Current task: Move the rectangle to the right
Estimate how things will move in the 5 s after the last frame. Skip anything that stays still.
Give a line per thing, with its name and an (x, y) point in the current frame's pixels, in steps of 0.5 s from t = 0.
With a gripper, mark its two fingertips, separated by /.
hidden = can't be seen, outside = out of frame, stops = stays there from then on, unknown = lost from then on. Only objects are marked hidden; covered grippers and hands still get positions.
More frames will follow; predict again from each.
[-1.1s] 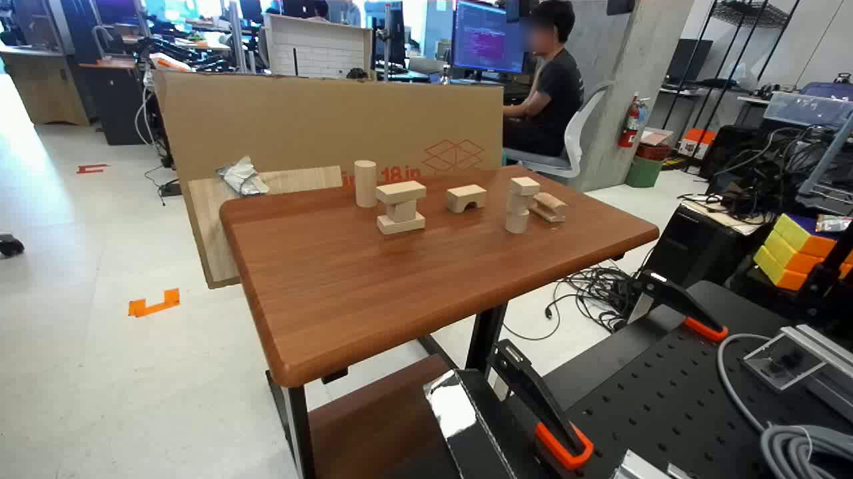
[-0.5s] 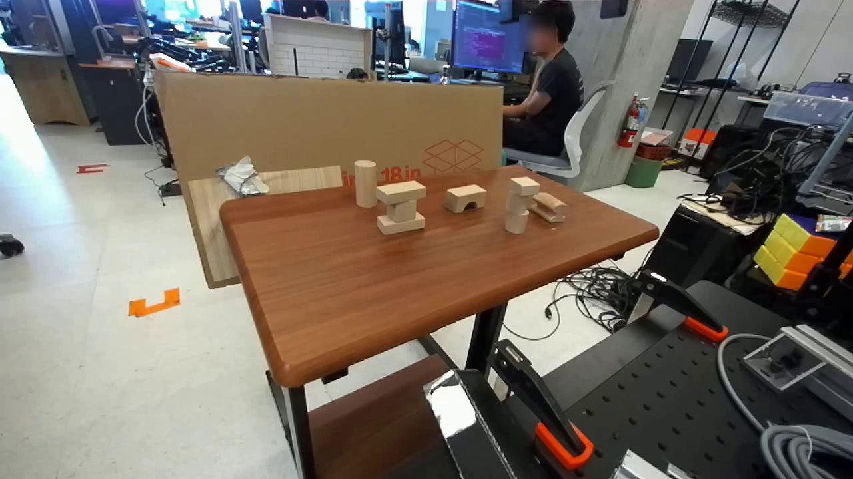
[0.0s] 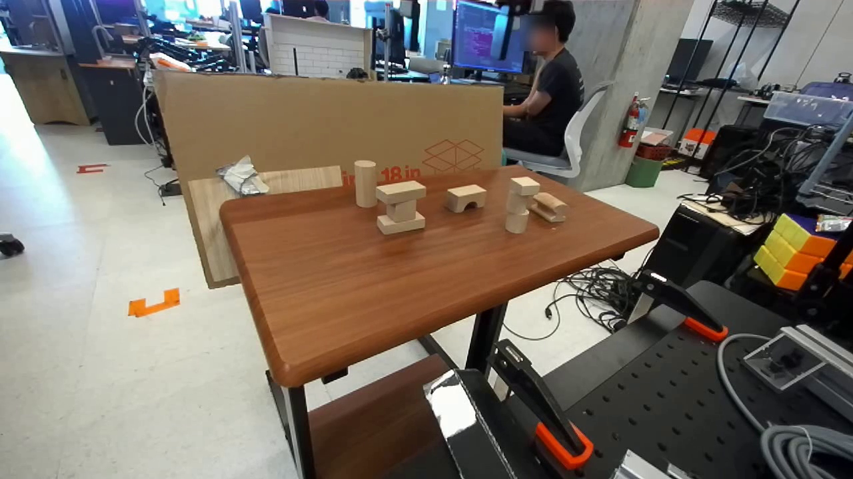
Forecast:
rectangular wooden block: (401, 193) (401, 193) (401, 193) (401, 193) (401, 193) (401, 193) (401, 188) (401, 183) (410, 168) (443, 158) (464, 168)
gripper: (493, 59)/(414, 53) (420, 117)/(351, 114) (426, 147)/(368, 152) (438, 171)/(383, 179) (430, 181)/(374, 191) (428, 180)/(373, 192) (436, 185)/(384, 200) (427, 192)/(390, 202) (427, 169)/(390, 177) (465, 159)/(431, 166) (487, 171)/(454, 179)

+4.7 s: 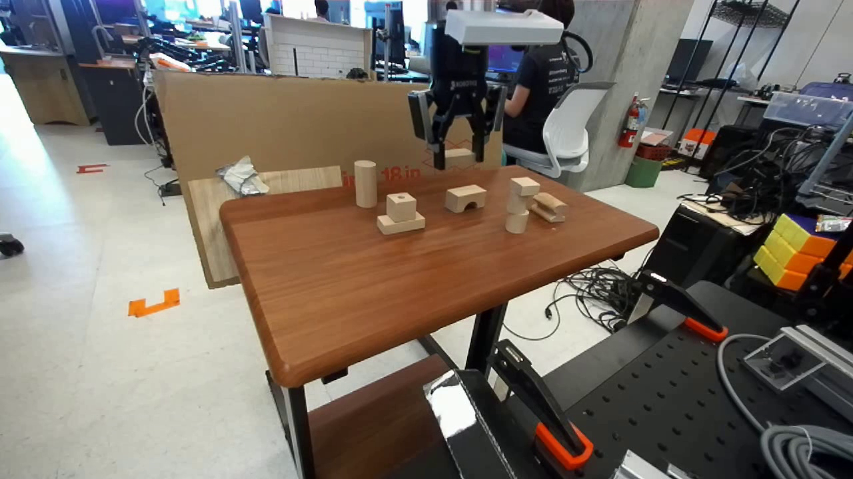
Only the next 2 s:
rectangular wooden block: (456, 158) (468, 173) (468, 180) stops
gripper: (477, 162)/(443, 169) (489, 176)/(457, 184) (489, 184)/(458, 192) (488, 188)/(456, 197) (482, 175)/(436, 187)

